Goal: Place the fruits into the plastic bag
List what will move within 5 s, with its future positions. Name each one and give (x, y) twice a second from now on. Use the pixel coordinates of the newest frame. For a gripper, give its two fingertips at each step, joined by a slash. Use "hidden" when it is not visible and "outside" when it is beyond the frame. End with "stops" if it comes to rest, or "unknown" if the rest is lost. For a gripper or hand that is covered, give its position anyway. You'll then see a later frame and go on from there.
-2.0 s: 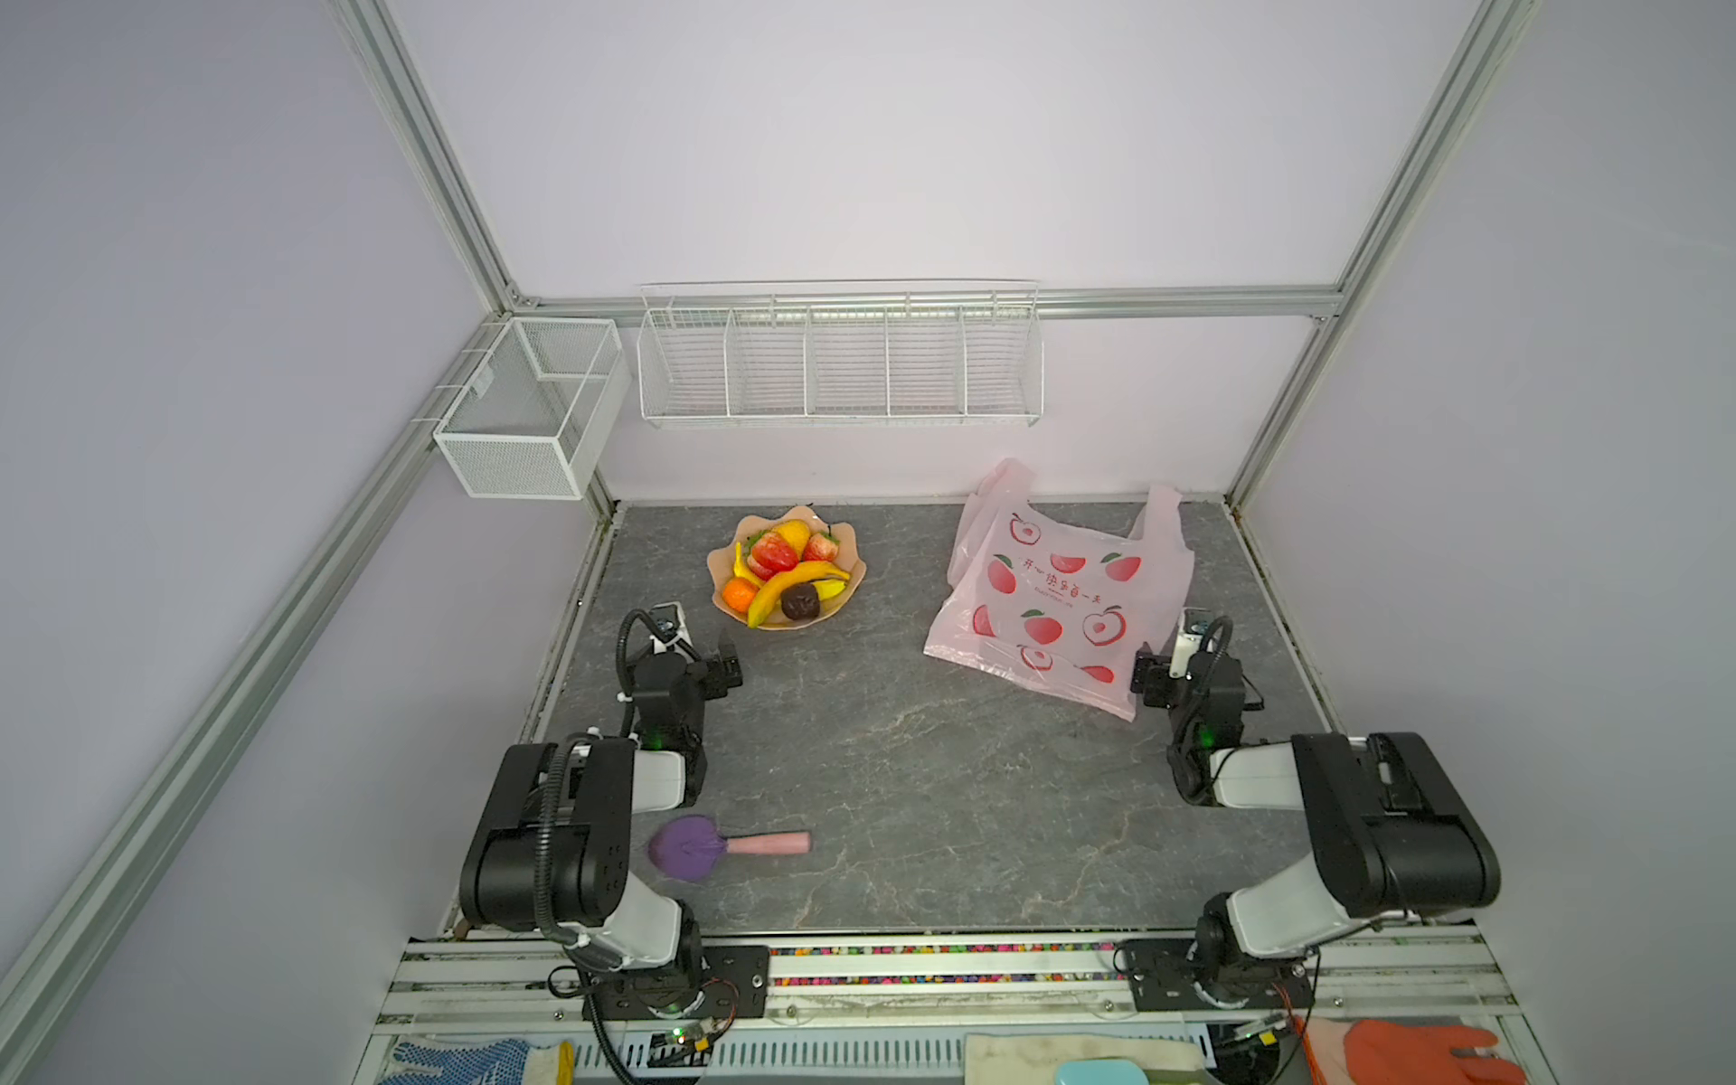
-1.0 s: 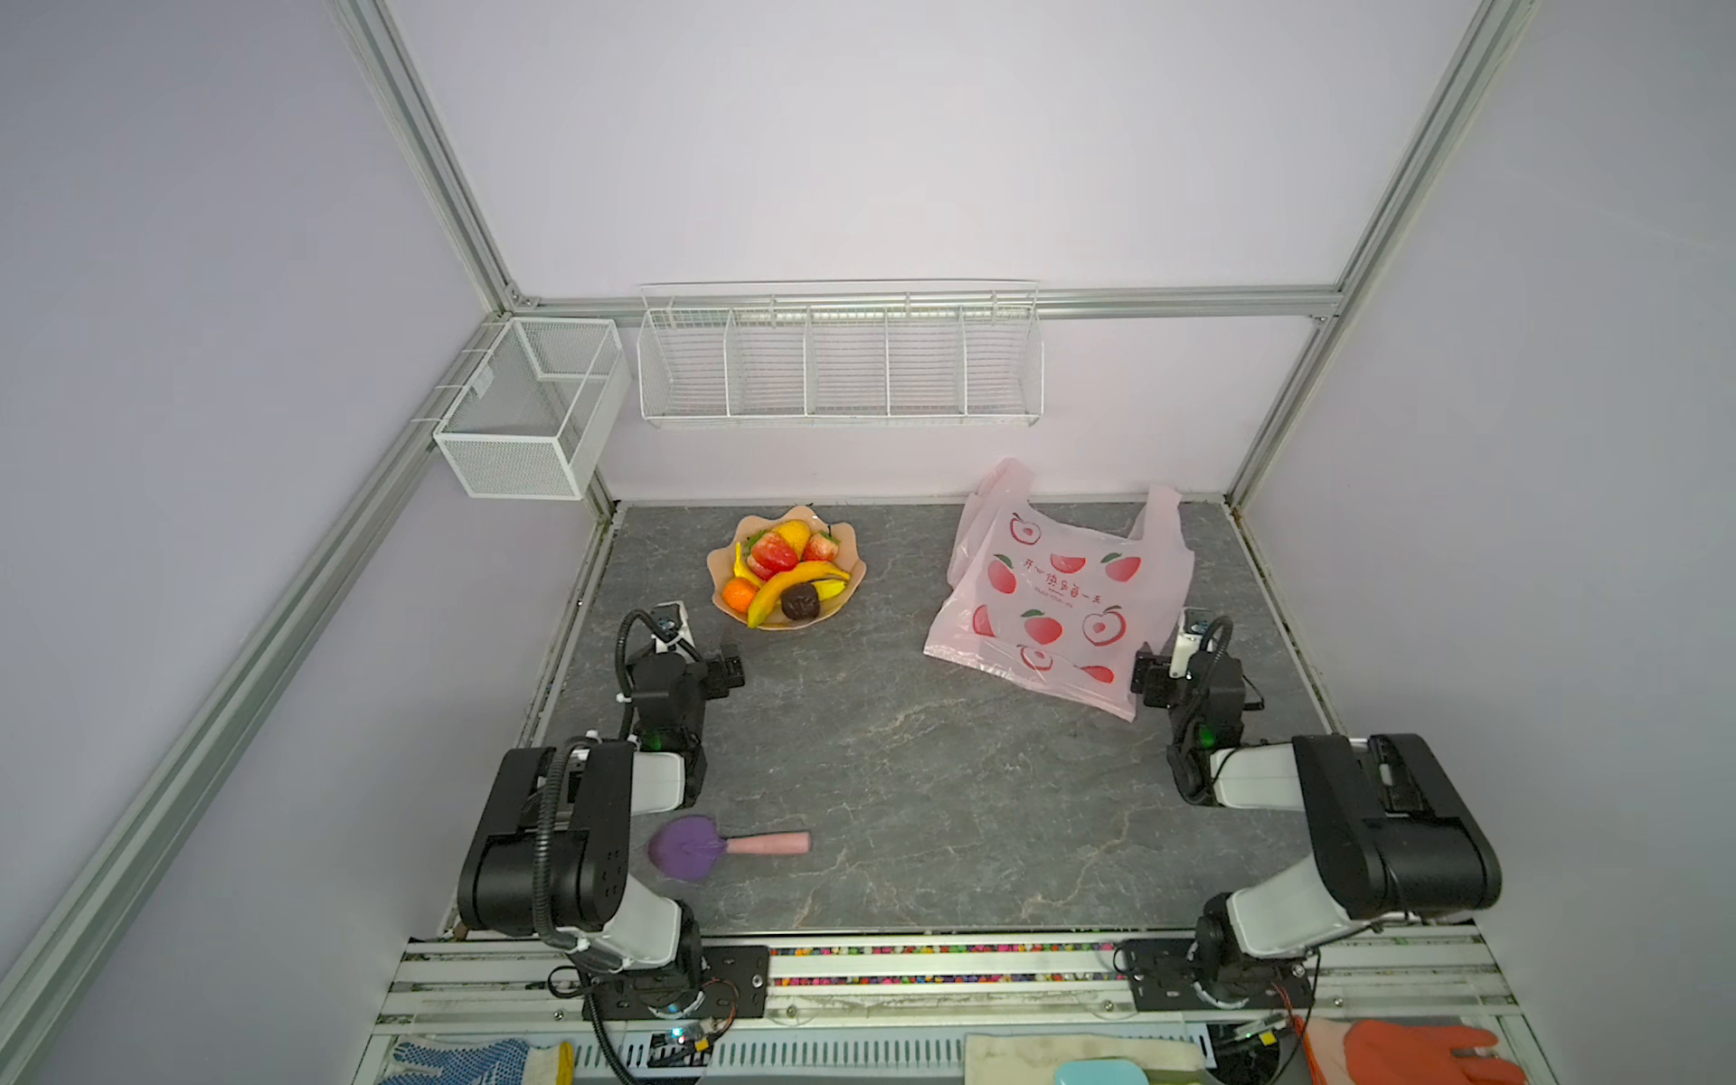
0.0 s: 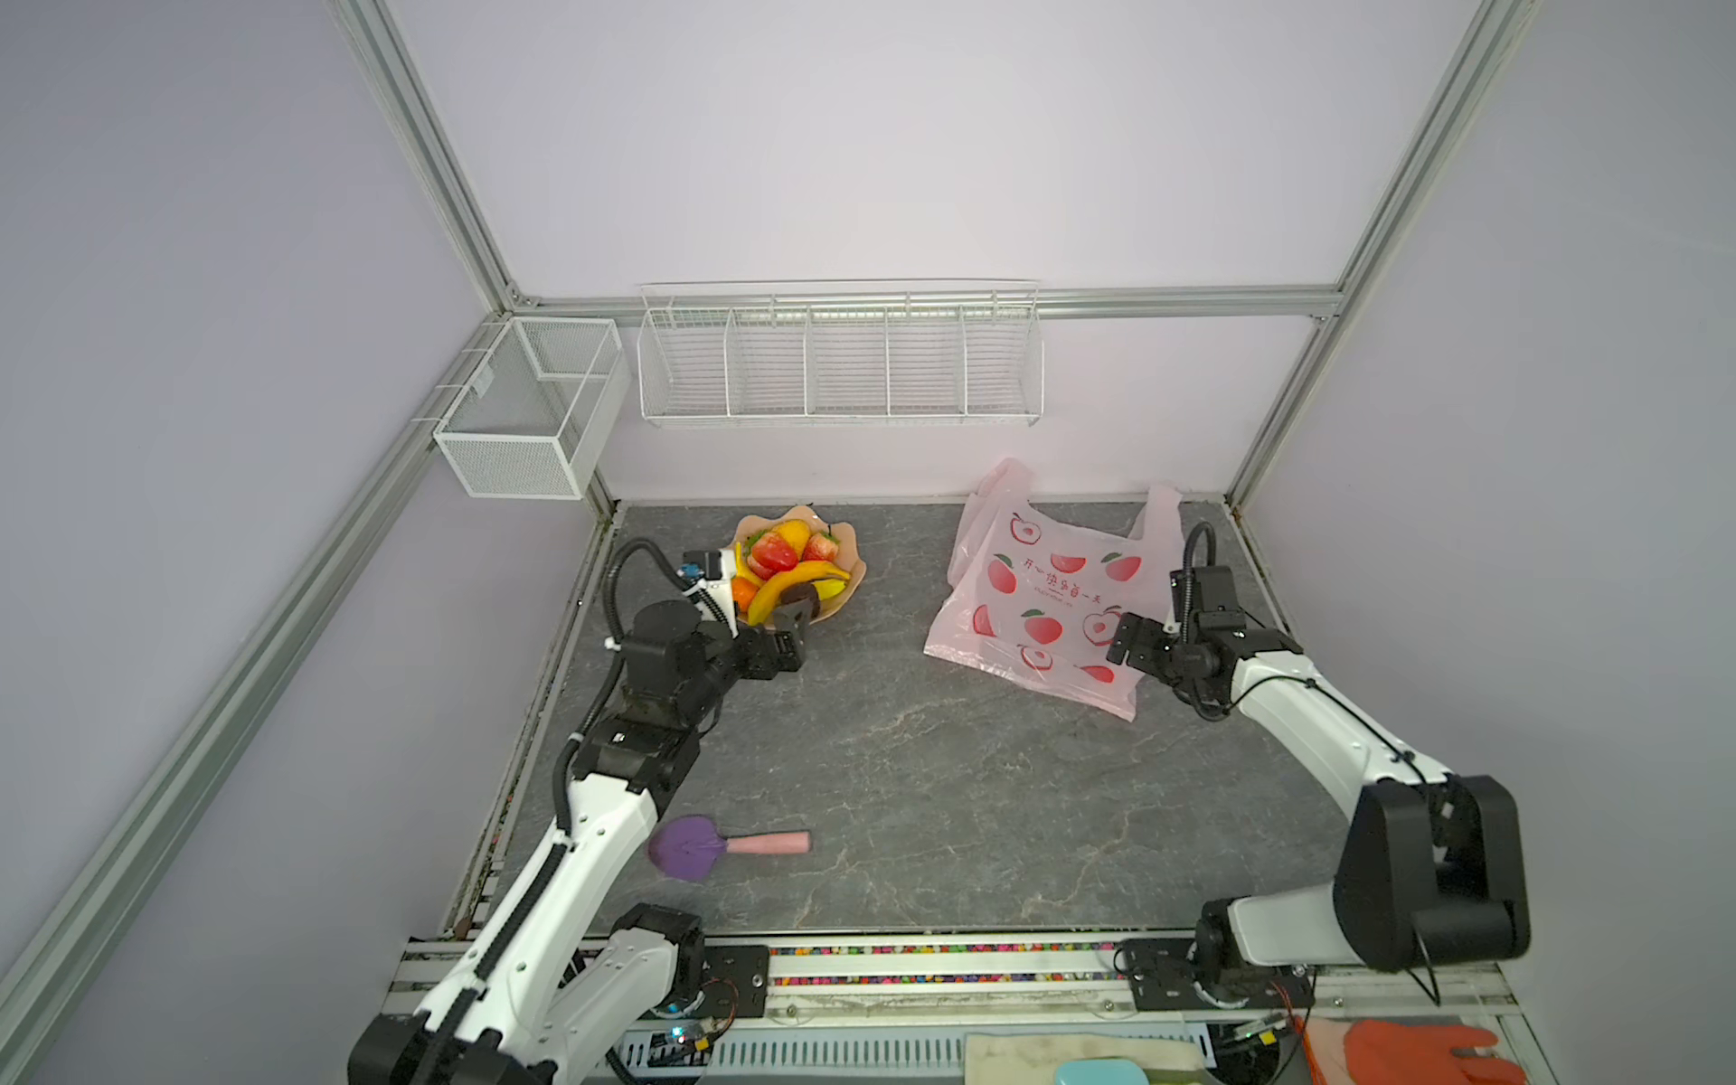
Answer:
pink plastic bag: (1061, 597) (1061, 597) (1067, 601) (1071, 608) (1057, 618) (1042, 629) (1012, 655) (994, 666) (1003, 667) (1036, 676) (1052, 681)
left gripper: (803, 659)/(800, 632) (854, 666)/(852, 638) (930, 635)/(929, 605) (971, 635)/(974, 608) (989, 688)/(995, 665) (1006, 741)/(1017, 722) (980, 679)/(995, 659) (924, 652)/(933, 629) (915, 674)/(922, 653) (984, 687)/(993, 671) (915, 631)/(915, 603)
right gripper: (1109, 654)/(1120, 624) (1116, 675)/(1122, 650) (1117, 687)/(1123, 667) (1115, 703)/(1120, 681) (1113, 675)/(1118, 655) (1112, 648)/(1115, 629) (1112, 609)/(1117, 581) (1103, 620)/(1111, 589) (1091, 648)/(1101, 618) (1086, 650)/(1097, 620) (1020, 655)/(1023, 619)

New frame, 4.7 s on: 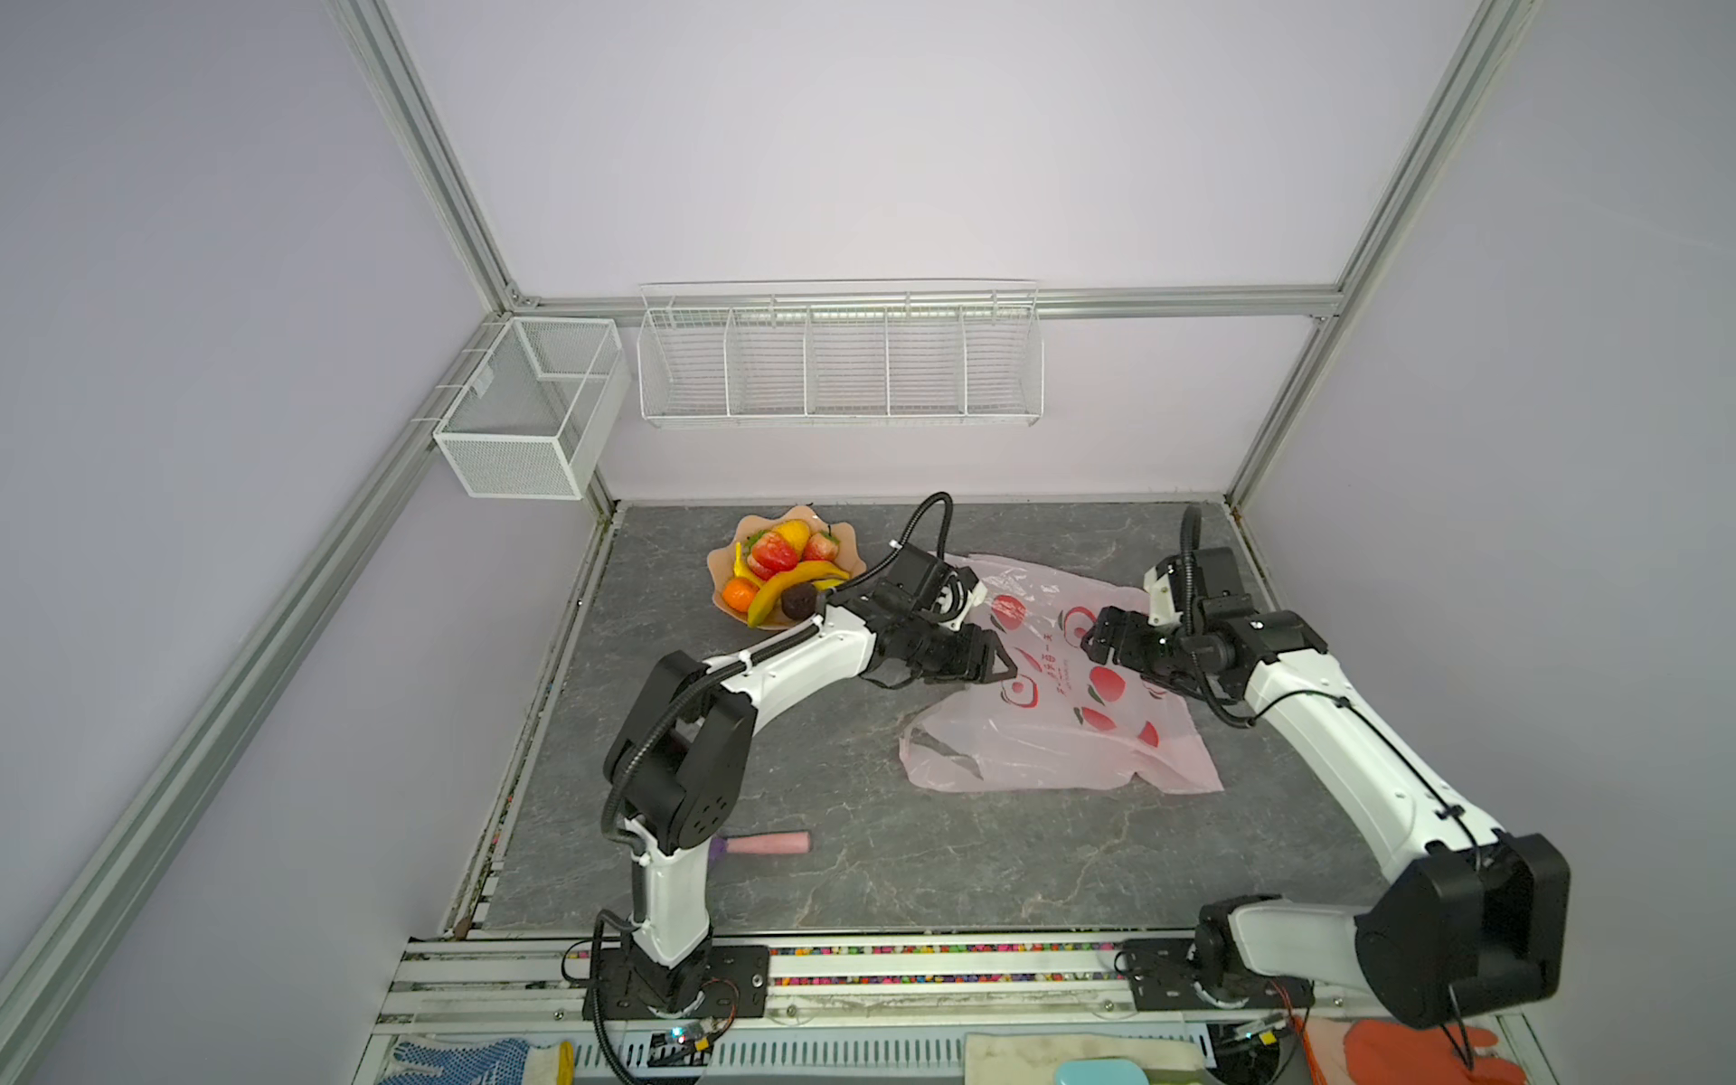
left gripper: (1006, 678)/(1015, 662) (873, 614)/(870, 580) (829, 605)/(824, 570) (827, 605)/(822, 570) (827, 605)/(822, 570) (834, 616)/(831, 582) (828, 602)/(834, 572) (797, 582)/(812, 555) (775, 573)/(799, 544) (767, 567)/(800, 535) (762, 570)/(796, 539)
right gripper: (1085, 651)/(1096, 621) (981, 664)/(987, 631) (917, 695)/(947, 684) (934, 696)/(959, 683) (951, 689)/(967, 679) (972, 658)/(984, 649) (979, 637)/(991, 631) stops

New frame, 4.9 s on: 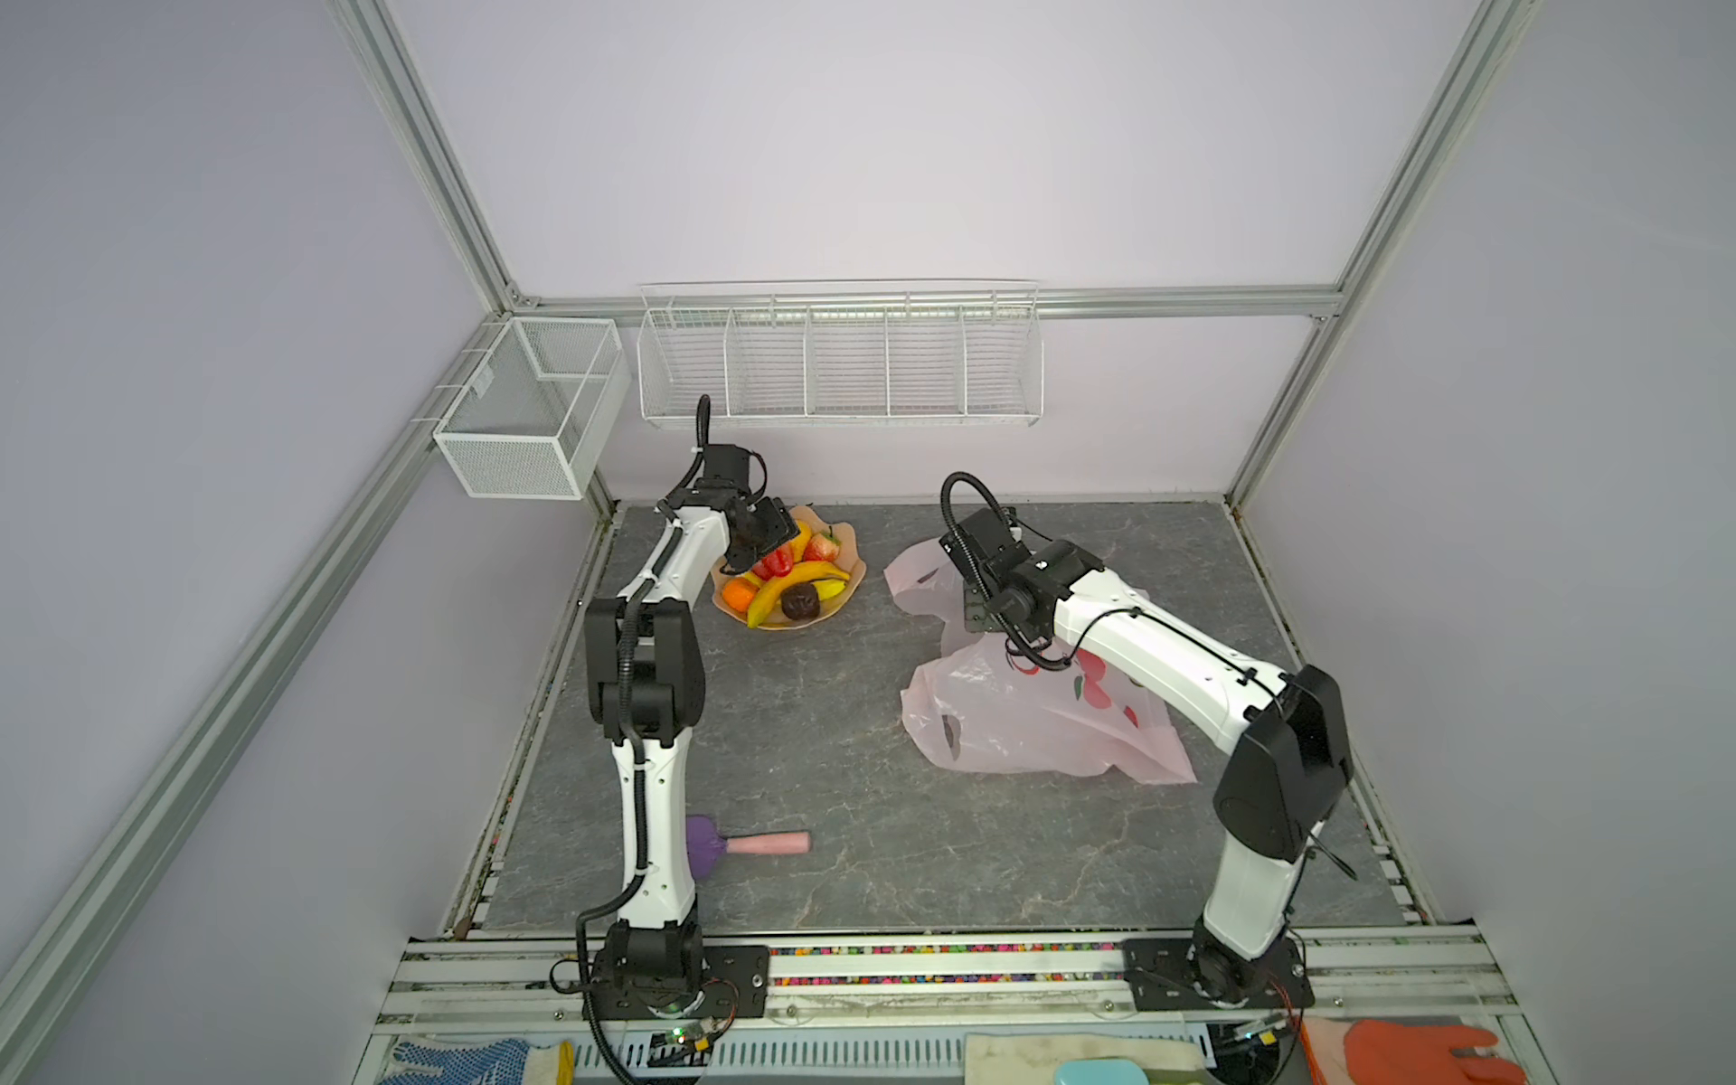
red apple: (773, 556) (776, 559) (776, 559) (781, 561) (825, 582) (868, 602) (911, 648) (936, 648) hidden hidden hidden
left gripper: (762, 570)/(798, 537) (759, 572)/(792, 545) (759, 572)/(792, 545) (765, 572)/(792, 548) (815, 593)/(835, 564) (865, 613)/(879, 580) (909, 662)/(928, 632) (933, 664)/(950, 639) (953, 672)/(969, 647) (968, 664)/(983, 636) (969, 650)/(981, 618)

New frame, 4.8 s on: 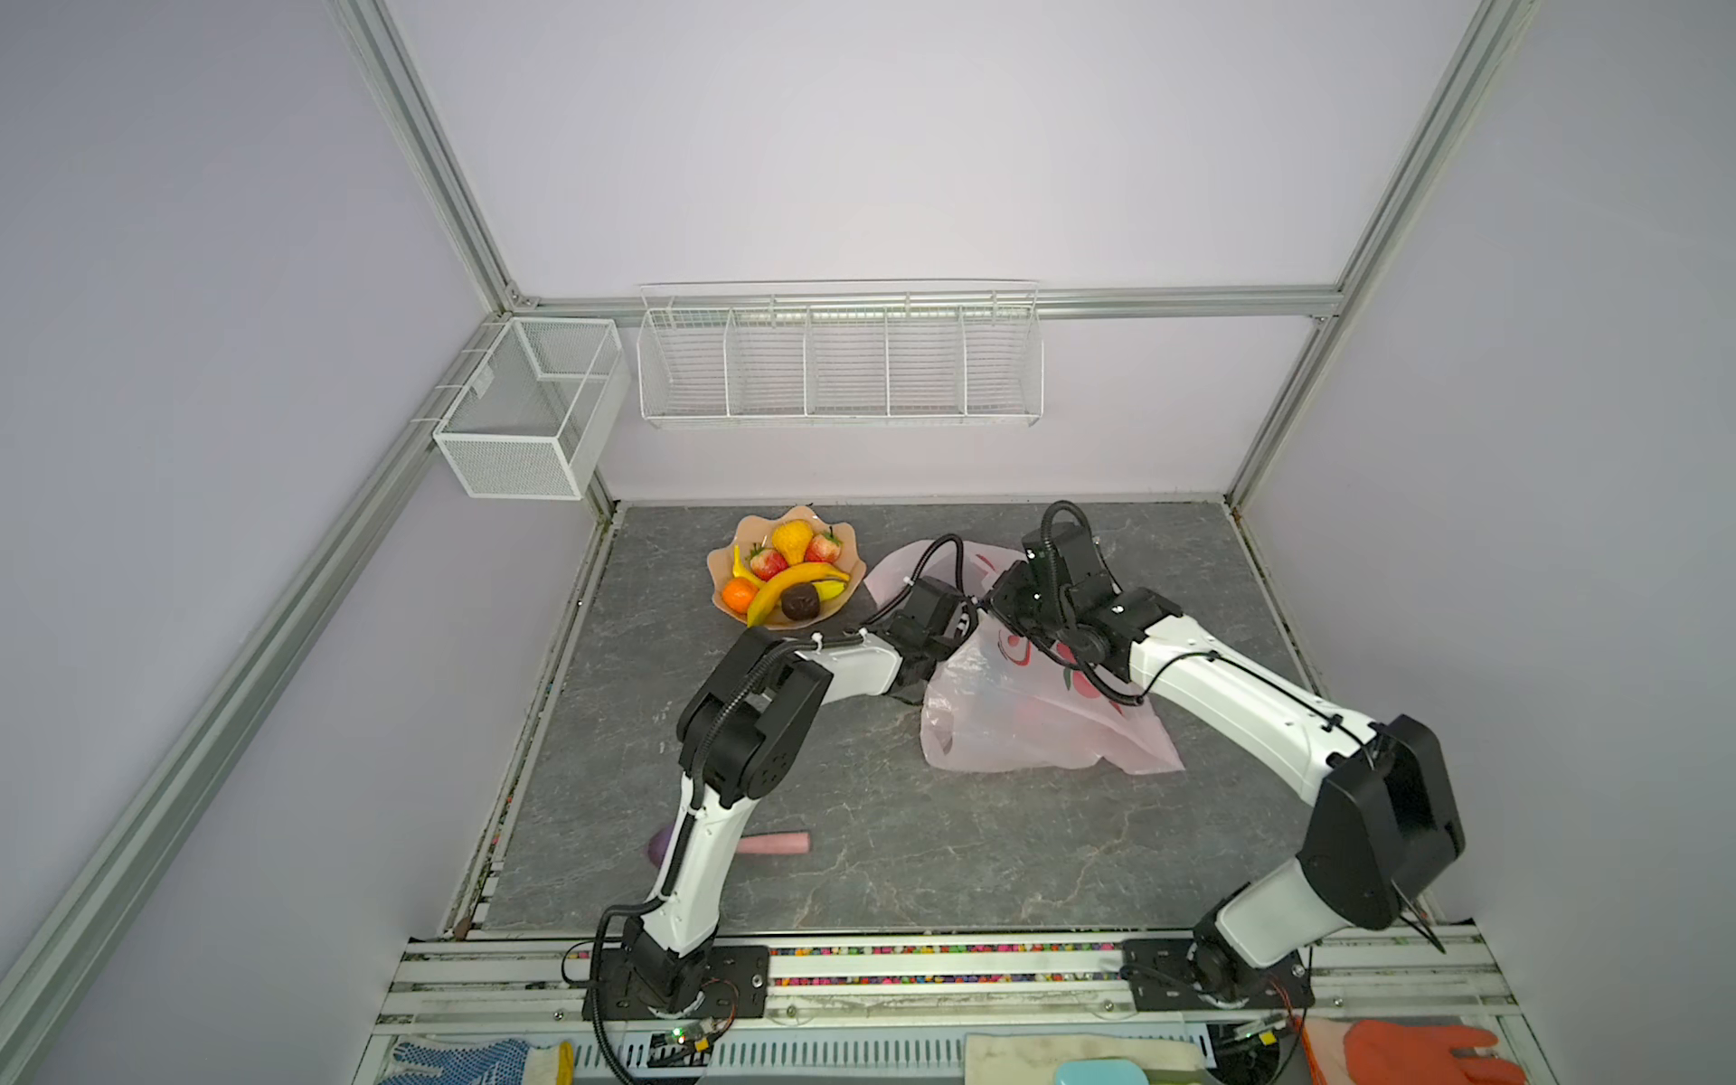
dark round fruit: (800, 599) hidden hidden hidden (800, 599) (800, 599) (801, 600) (803, 602) (803, 598) (813, 597) (854, 642)
left gripper: (979, 654)/(993, 621) (950, 644)/(957, 612) (920, 634)/(921, 603) (875, 614)/(878, 585) (805, 584)/(829, 563) (792, 599)/(827, 582) (787, 608)/(827, 590) (787, 610)/(824, 595) (787, 606)/(822, 593) (798, 607)/(832, 593) (846, 656)/(872, 636)

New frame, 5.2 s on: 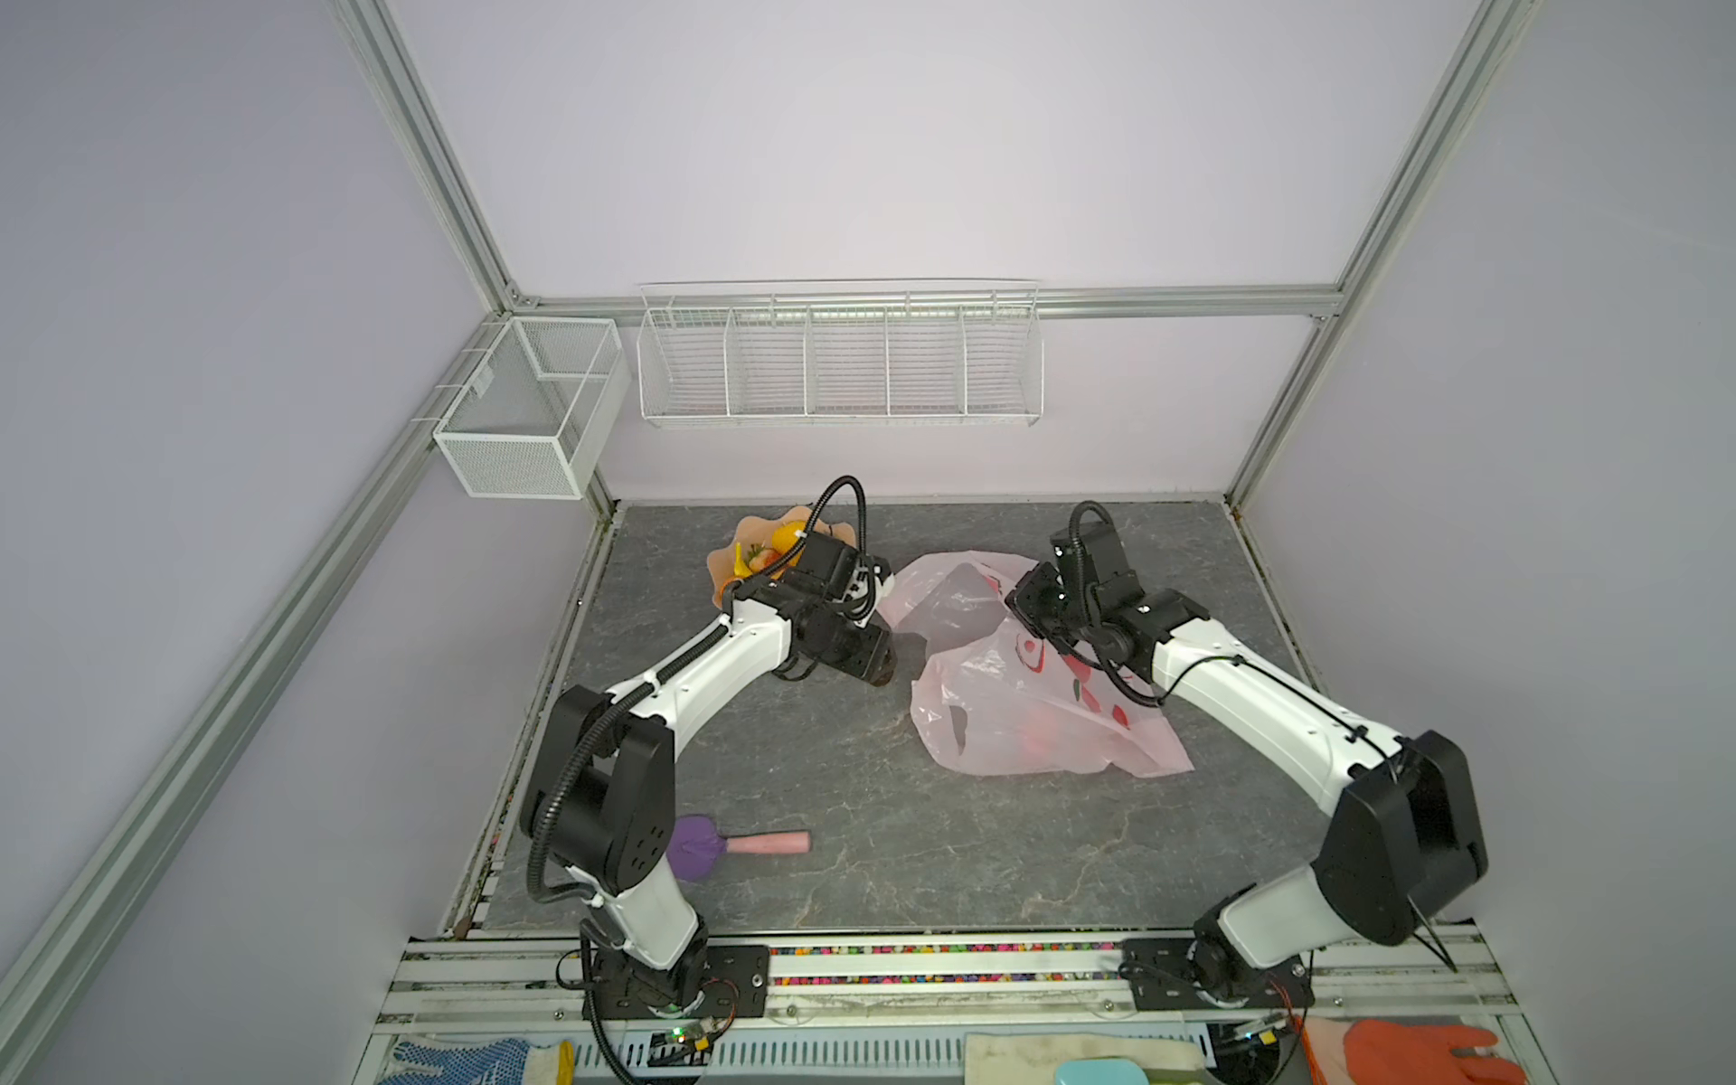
dark round fruit: (873, 665) (898, 673) (937, 655) (974, 640) hidden hidden hidden hidden hidden hidden hidden
left gripper: (868, 681)/(890, 656) (892, 694)/(917, 665) (932, 675)/(957, 646) (968, 659)/(995, 629) (976, 670)/(998, 646) (987, 629)/(998, 605) (944, 627)/(944, 591) (849, 580)/(857, 553) (784, 583)/(811, 580) (767, 595)/(797, 588) (769, 600)/(795, 588)

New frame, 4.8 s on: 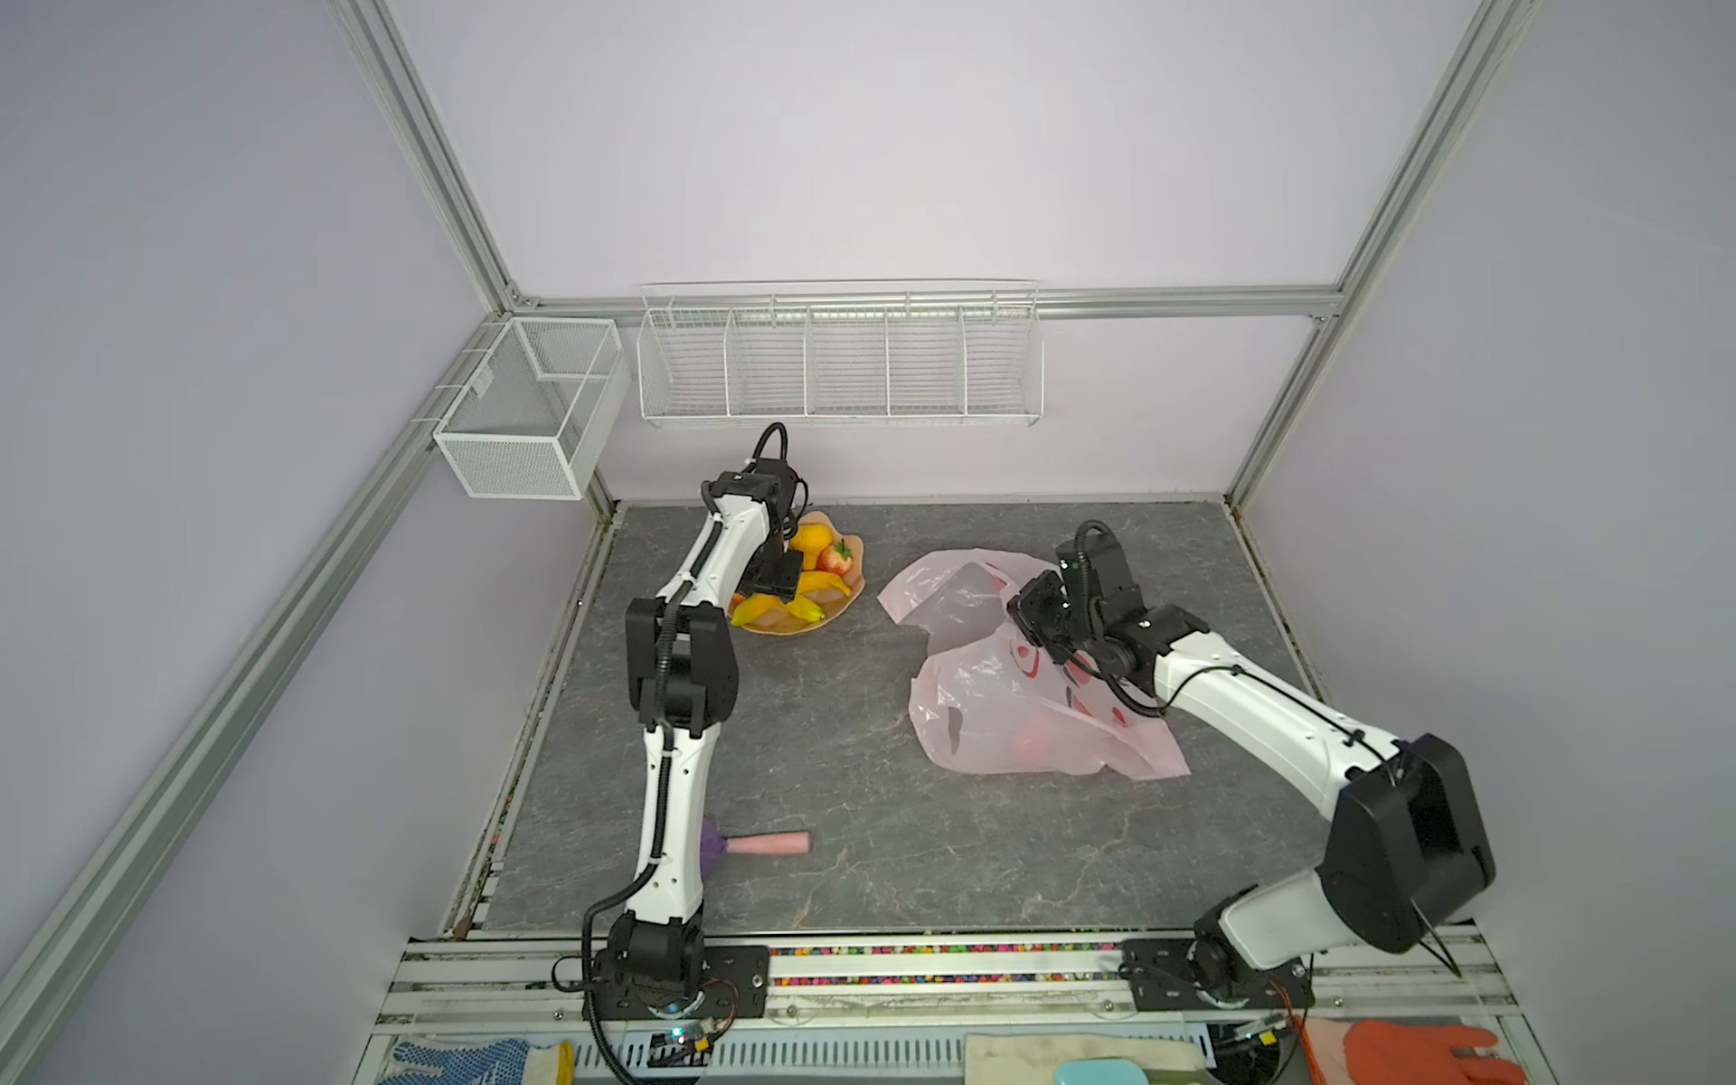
large yellow banana: (789, 594) (795, 583) (793, 572) (806, 590) (831, 627) (879, 631) (937, 619) (976, 620) hidden hidden hidden
left gripper: (768, 602)/(795, 591) (770, 597)/(795, 583) (768, 589)/(793, 576) (780, 613)/(804, 596) (803, 656)/(827, 635) (850, 657)/(872, 633) (912, 641)/(934, 617) (955, 642)/(977, 617) (978, 645)/(1000, 618) (986, 652)/(1011, 620) (991, 650)/(1015, 618)

